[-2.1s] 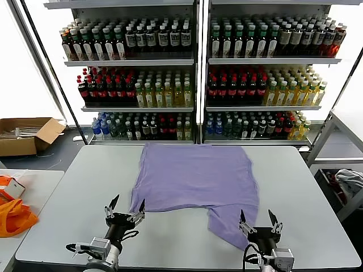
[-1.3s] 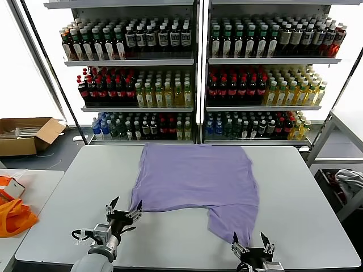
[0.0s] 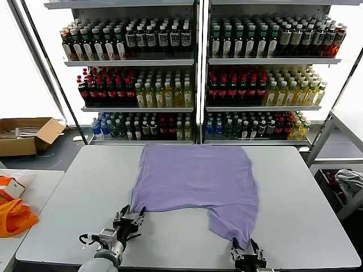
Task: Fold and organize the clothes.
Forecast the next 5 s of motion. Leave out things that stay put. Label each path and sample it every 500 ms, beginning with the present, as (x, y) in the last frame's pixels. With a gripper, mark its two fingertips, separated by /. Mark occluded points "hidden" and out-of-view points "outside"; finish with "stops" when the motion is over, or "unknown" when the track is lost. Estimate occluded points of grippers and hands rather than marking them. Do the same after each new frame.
purple T-shirt: (199, 182) (198, 182) (198, 181) (198, 180) (196, 177) (196, 172) (195, 169) stops
robot's left gripper: (131, 205)/(145, 207) (138, 207)/(140, 207) (140, 203)/(142, 203) (140, 192)/(141, 192) (144, 183)/(145, 183) (145, 176)/(146, 176) (145, 170)/(146, 170) (144, 167)/(147, 167) (139, 172)/(153, 173) (133, 176)/(153, 178) (130, 177)/(149, 179)
robot's right gripper: (247, 242)/(236, 242) (241, 238)/(239, 238) (242, 227)/(240, 227) (248, 211)/(246, 211) (255, 193)/(254, 193) (253, 180)/(252, 180) (246, 170)/(245, 170) (244, 167)/(238, 167) (258, 174)/(239, 172) (268, 185)/(246, 182) (264, 189)/(244, 187)

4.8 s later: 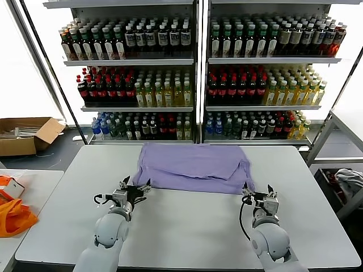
purple T-shirt: (194, 168) (195, 169) (195, 170) (196, 171) (199, 185) (203, 199) (205, 209) stops
robot's left gripper: (130, 176)/(150, 178) (130, 179)/(149, 180) (137, 182)/(145, 183) (142, 186)/(143, 187) (143, 197)/(144, 198) (141, 223)/(143, 223) (138, 232)/(140, 233) (131, 227)/(146, 229) (122, 202)/(148, 205) (136, 184)/(159, 191) (134, 178)/(154, 184)
robot's right gripper: (266, 188)/(245, 185) (257, 192)/(246, 190) (252, 195)/(250, 195) (257, 195)/(256, 194) (266, 207)/(265, 207) (274, 232)/(272, 232) (279, 240)/(275, 239) (299, 232)/(278, 227) (316, 200)/(288, 193) (277, 157)/(254, 163) (254, 154)/(236, 160)

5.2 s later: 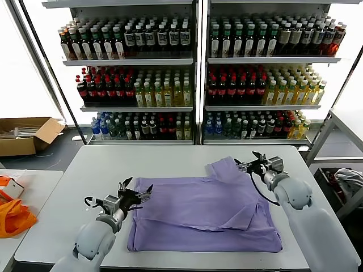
purple T-shirt: (205, 212) (205, 212) (205, 212) (205, 212) (204, 212) (204, 211) (204, 210) (204, 208) (204, 214) (205, 220) (206, 223)
robot's left gripper: (132, 177)/(152, 184) (130, 174)/(149, 179) (132, 174)/(150, 178) (133, 175)/(150, 179) (141, 180)/(147, 181) (144, 181)/(145, 181) (145, 175)/(146, 175) (140, 177)/(142, 177) (144, 188)/(145, 188) (144, 201)/(145, 201) (142, 208)/(143, 209)
robot's right gripper: (247, 154)/(230, 160) (239, 157)/(222, 161) (236, 160)/(220, 163) (237, 162)/(221, 164) (234, 166)/(224, 167) (231, 168)/(230, 168) (234, 162)/(233, 162) (240, 158)/(239, 158) (253, 176)/(252, 176) (262, 193)/(260, 193) (263, 203)/(261, 203)

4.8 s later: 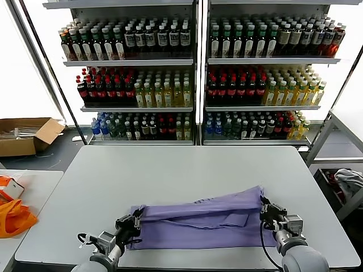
purple T-shirt: (205, 223) (206, 224) (206, 224) (206, 224) (206, 224) (207, 224) (198, 223) (145, 218) (124, 216) (132, 216) (139, 216)
robot's left gripper: (143, 207)/(144, 207) (141, 209)/(146, 211) (135, 207)/(153, 213) (127, 205)/(149, 210) (127, 214)/(149, 216) (138, 220)/(147, 221) (134, 216)/(135, 216) (80, 198)/(81, 198) (66, 188)/(68, 188) (121, 200)/(122, 200) (150, 203)/(151, 203)
robot's right gripper: (262, 200)/(261, 200) (263, 209)/(261, 209) (268, 210)/(259, 211) (291, 192)/(267, 192) (295, 186)/(269, 186) (296, 184)/(270, 183) (295, 181)/(269, 180) (293, 176)/(267, 175) (293, 177)/(266, 177) (294, 186)/(267, 186) (291, 194)/(264, 193)

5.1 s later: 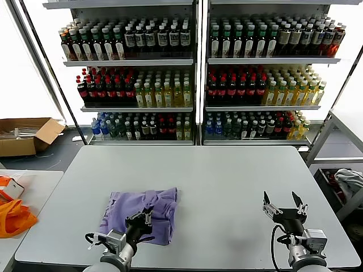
purple T-shirt: (140, 216) (142, 216) (142, 216) (142, 216) (142, 216) (142, 216) (142, 216) (143, 216) (141, 216) (112, 211) (90, 204)
robot's left gripper: (154, 203)/(155, 203) (163, 203)/(166, 203) (175, 204)/(190, 204) (144, 192)/(164, 189) (99, 196)/(122, 193) (104, 202)/(126, 200) (104, 206)/(126, 204) (113, 209)/(125, 207) (120, 210)/(122, 210) (93, 199)/(95, 199) (52, 180)/(54, 180)
robot's right gripper: (291, 195)/(264, 194) (289, 198)/(262, 197) (284, 199)/(259, 198) (279, 195)/(254, 195) (277, 192)/(252, 193) (278, 193)/(254, 194) (277, 195)/(252, 196) (274, 195)/(250, 196) (275, 194)/(251, 195) (275, 192)/(251, 193) (272, 193)/(248, 195)

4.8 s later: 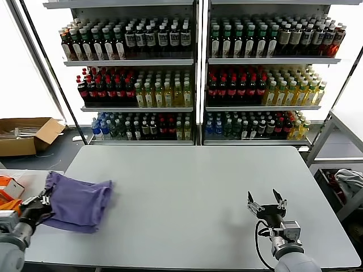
purple T-shirt: (76, 204) (110, 203) (143, 202) (154, 198) (111, 198) (105, 199) (99, 199) (128, 200) (136, 201) stops
robot's left gripper: (49, 186)/(51, 186) (102, 187)/(103, 188) (166, 197)/(167, 197) (171, 191)/(172, 191) (81, 179)/(83, 180) (43, 160)/(46, 160) (123, 194)/(124, 194) (160, 186)/(167, 187) (156, 174)/(174, 173) (119, 178)/(141, 176) (94, 187)/(119, 183)
robot's right gripper: (272, 192)/(248, 194) (275, 197)/(250, 198) (276, 201)/(252, 202) (273, 200)/(249, 201) (268, 196)/(244, 198) (270, 198)/(246, 200) (270, 203)/(246, 205) (261, 202)/(238, 204) (238, 199)/(216, 201) (201, 197)/(181, 196) (181, 200)/(161, 198)

